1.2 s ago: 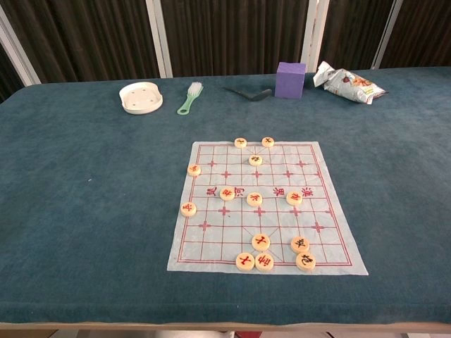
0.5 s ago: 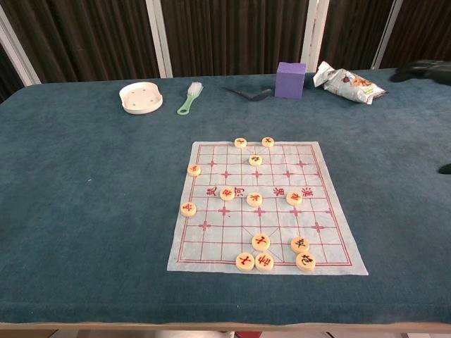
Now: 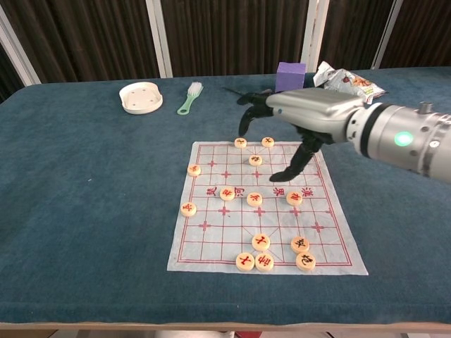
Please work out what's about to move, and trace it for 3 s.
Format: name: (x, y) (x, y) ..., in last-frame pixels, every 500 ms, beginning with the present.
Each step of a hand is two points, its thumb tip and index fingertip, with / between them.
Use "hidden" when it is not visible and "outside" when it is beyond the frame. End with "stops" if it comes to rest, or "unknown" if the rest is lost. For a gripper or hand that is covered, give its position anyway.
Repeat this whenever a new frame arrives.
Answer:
round wooden xiangqi piece with red character: (227, 194) (227, 194) (227, 194) (227, 194) (226, 189) (258, 209) (264, 223)
robot hand: (271, 179)/(241, 135) (242, 192)/(229, 171) (233, 199)/(224, 181) (229, 200)/(223, 185) (228, 196)/(223, 182) (262, 216)/(253, 202) (269, 227)/(257, 212)

